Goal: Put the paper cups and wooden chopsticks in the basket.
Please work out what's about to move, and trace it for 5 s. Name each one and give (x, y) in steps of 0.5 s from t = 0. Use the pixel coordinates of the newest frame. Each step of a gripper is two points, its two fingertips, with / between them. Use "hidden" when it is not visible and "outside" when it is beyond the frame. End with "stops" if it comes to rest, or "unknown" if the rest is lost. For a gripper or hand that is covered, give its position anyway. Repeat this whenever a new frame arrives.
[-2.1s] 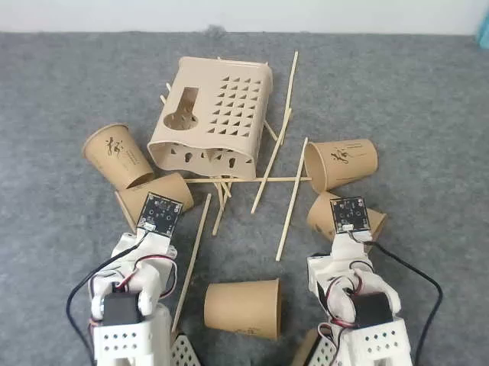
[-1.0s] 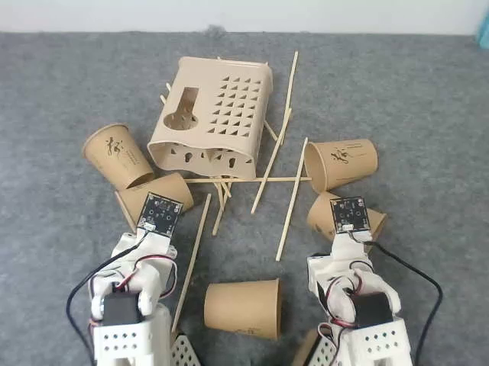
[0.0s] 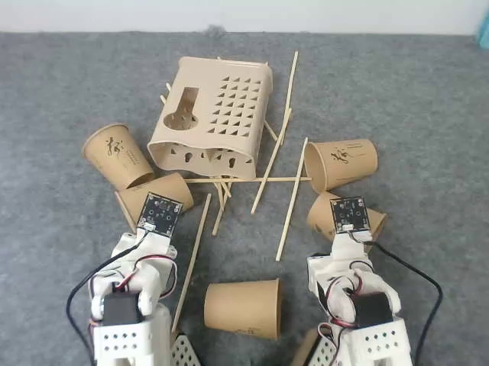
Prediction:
beige plastic basket: (212, 116) (212, 116) (212, 116) (212, 116) (216, 113) (221, 110) (216, 94) (205, 87) (188, 86) (167, 84) (163, 84)
wooden chopstick: (206, 148) (206, 148) (206, 148) (206, 148) (206, 148) (205, 148) (207, 142) (212, 143) (218, 161) (225, 189) (227, 194)
left gripper: (151, 238)/(160, 239) (144, 226)/(154, 227) (118, 185)/(133, 187) (136, 155)/(153, 158) (141, 145)/(158, 147) (141, 138)/(156, 140) (152, 130)/(163, 132) (152, 115)/(161, 114) (126, 96)/(136, 93) (88, 78)/(99, 71) (95, 84)/(106, 74)
right gripper: (333, 246)/(342, 244) (310, 256)/(319, 252) (311, 256)/(321, 252) (327, 249)/(336, 247) (331, 247)/(340, 246) (332, 247)/(341, 246) (332, 247)/(341, 246) (332, 247)/(341, 246) (333, 247)/(342, 245) stops

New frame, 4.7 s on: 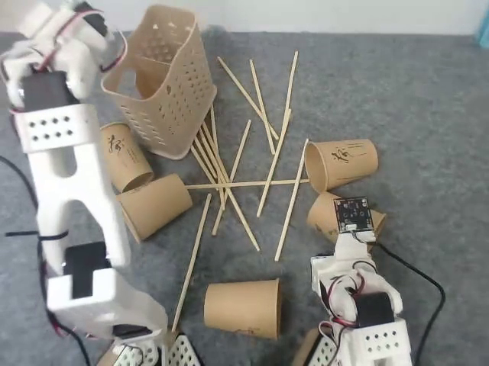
beige plastic basket: (163, 84) (163, 84) (155, 85) (157, 79) (158, 72) (158, 72) (158, 72) (180, 79) (178, 70) (178, 70) (170, 71)
left gripper: (84, 76)/(95, 69) (102, 90)/(113, 78) (105, 111)/(116, 99) (107, 111)/(118, 98) (109, 110)/(121, 98) (112, 102)/(124, 91) (115, 101)/(126, 90) (121, 95)/(133, 85) (86, 82)/(99, 69) (93, 81)/(112, 61) (115, 79)/(122, 72)

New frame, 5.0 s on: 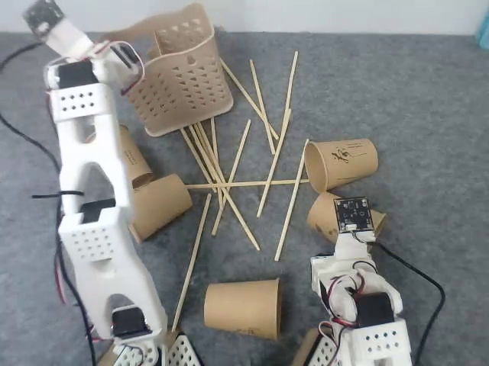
beige plastic basket: (170, 71) (166, 43) (82, 44) (18, 98) (13, 136) (14, 144) (12, 148) stops
left gripper: (115, 79)/(122, 72) (104, 53)/(111, 46) outside outside outside outside outside outside (55, 252)/(69, 238) (40, 248)/(54, 234) (37, 237)/(50, 225)
right gripper: (336, 246)/(345, 245) (336, 246)/(345, 245) (336, 246)/(345, 245) (336, 246)/(345, 245) (336, 246)/(345, 245) (336, 246)/(345, 245) (338, 246)/(347, 244) (345, 242)/(354, 241) (352, 239)/(361, 237) (320, 159)/(329, 156) (279, 117)/(288, 114)

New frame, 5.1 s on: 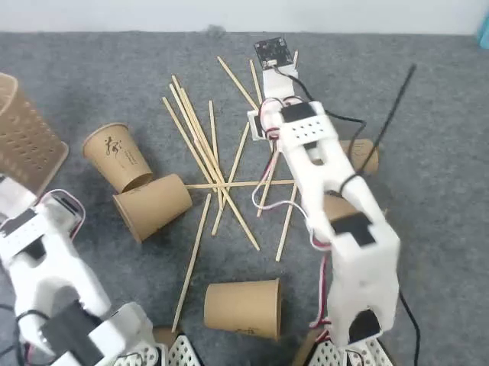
brown paper cup: (153, 207) (153, 207) (151, 211) (148, 216) stops
wooden chopstick: (248, 98) (248, 98) (216, 132) (183, 166) (189, 164) (194, 162) (196, 161) stops
wooden chopstick: (262, 107) (262, 107) (230, 140) (199, 172) (209, 169) (220, 166) (224, 165) (224, 165) (224, 165) (223, 166) (221, 169)
wooden chopstick: (289, 98) (288, 95) (288, 95) (288, 95) (288, 95) (288, 95) (288, 96) (281, 103) (244, 136) (218, 159) (215, 162)
wooden chopstick: (274, 162) (277, 162) (283, 163) (289, 164) (289, 165) (289, 166) (289, 167) (283, 167) (252, 165) (231, 170) (231, 185)
wooden chopstick: (293, 199) (293, 199) (294, 200) (296, 201) (299, 203) (302, 205) stops
wooden chopstick: (248, 184) (248, 184) (248, 193) (249, 203) stops
wooden chopstick: (231, 178) (231, 178) (222, 181) (213, 185) stops
wooden chopstick: (227, 194) (227, 194) (215, 204) (202, 213) stops
wooden chopstick: (216, 156) (216, 156) (200, 160) (183, 165) stops
wooden chopstick: (190, 145) (190, 145) (181, 148) (172, 151) stops
wooden chopstick: (193, 130) (193, 130) (186, 136) (180, 143) stops
wooden chopstick: (197, 126) (197, 126) (188, 130) (180, 133) stops
right gripper: (270, 111)/(280, 109) (267, 113)/(277, 111) (238, 146)/(246, 143) (208, 180)/(215, 175) (243, 151)/(252, 149) (279, 123)/(288, 122) (292, 116)/(301, 116) (285, 128)/(294, 127) (258, 158)/(266, 154) (239, 180)/(247, 175) (235, 182)/(243, 177)

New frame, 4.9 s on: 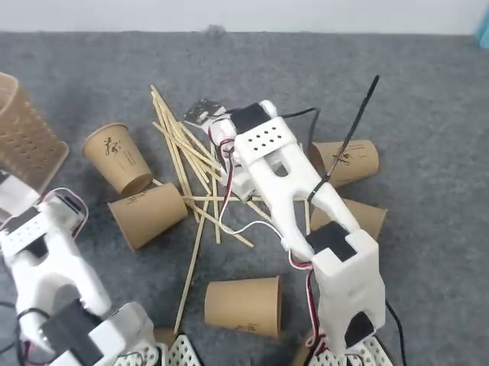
brown paper cup: (117, 159) (117, 159) (117, 159) (111, 163) (89, 185) (66, 216) (61, 223) stops
brown paper cup: (148, 216) (148, 216) (148, 216) (148, 216) (148, 223) (147, 233) (148, 236) (150, 241) (152, 247) stops
wooden chopstick: (199, 161) (199, 161) (199, 161) (199, 169) (189, 185) (176, 193) (175, 197) (172, 203) (170, 210) stops
wooden chopstick: (222, 169) (221, 169) (220, 170) (214, 175) (204, 183) (202, 186) (201, 189) (199, 195) (198, 202) stops
wooden chopstick: (215, 162) (215, 162) (215, 163) (215, 170) (213, 182) (213, 185) (213, 187) (211, 192) (209, 197) stops
wooden chopstick: (231, 185) (232, 186) (233, 187) (236, 190) (244, 200) (248, 207) (250, 208) (253, 209) (256, 210) (265, 220) (269, 223)
wooden chopstick: (191, 264) (191, 264) (191, 264) (192, 264) (193, 266) (193, 267) (192, 269) (188, 273) (183, 278) stops
wooden chopstick: (215, 184) (215, 184) (215, 184) (214, 184) (213, 185) (213, 185) (213, 192) (214, 209) (214, 227) stops
wooden chopstick: (202, 213) (202, 213) (202, 213) (201, 212) (196, 213) (192, 216) (191, 217) (190, 219) stops
wooden chopstick: (183, 165) (183, 165) (183, 165) (178, 165) (168, 166) (164, 168) (163, 168) (161, 170) stops
wooden chopstick: (172, 151) (172, 151) (172, 151) (167, 152) (156, 157) (150, 160) (149, 161) (147, 162) stops
wooden chopstick: (180, 143) (180, 143) (180, 143) (175, 145) (164, 152) (159, 156) (158, 157) (156, 160) stops
wooden chopstick: (180, 133) (180, 133) (180, 133) (176, 137) (167, 146) (162, 153) (161, 154) (159, 158) (157, 162) stops
left gripper: (37, 233)/(50, 221) (31, 236)/(45, 223) (25, 238)/(39, 226) (21, 239)/(35, 227) outside outside outside outside outside outside outside
right gripper: (237, 185)/(244, 180) (229, 171)/(236, 167) (220, 158)/(228, 154) (203, 160)/(210, 156) (180, 180)/(187, 174) (184, 172)/(192, 166) (195, 160)/(202, 155) (185, 177)/(193, 172) (176, 195)/(183, 189) (186, 178)/(194, 172) (191, 175)/(199, 170)

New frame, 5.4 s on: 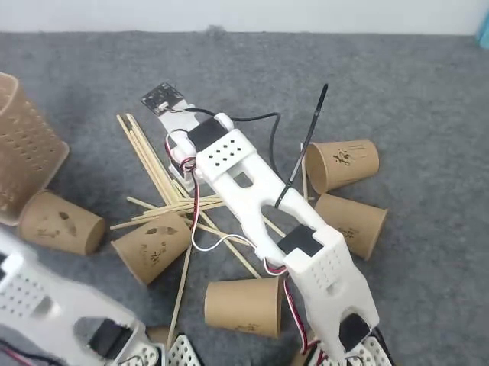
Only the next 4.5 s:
beige plastic basket: (12, 148) (12, 148) (15, 145) (2, 72) (96, 47) (179, 57) (219, 83) (239, 104) (235, 110) (251, 111)
wooden chopstick: (269, 223) (269, 223) (269, 223) (269, 223) (290, 241) (294, 245) stops
left gripper: outside outside outside outside (67, 75)/(75, 67) (122, 72)/(130, 66) (157, 84)/(166, 80) (176, 96)/(185, 95) (175, 106)/(184, 104) (192, 107)/(201, 106)
right gripper: (191, 175)/(199, 170) (191, 175)/(199, 170) (191, 175)/(199, 170) (189, 174)/(197, 169) (243, 126)/(252, 122) (323, 124)/(333, 123) (362, 175)/(371, 175) (382, 225)/(391, 226) (379, 229)/(388, 231) (377, 231)/(386, 232)

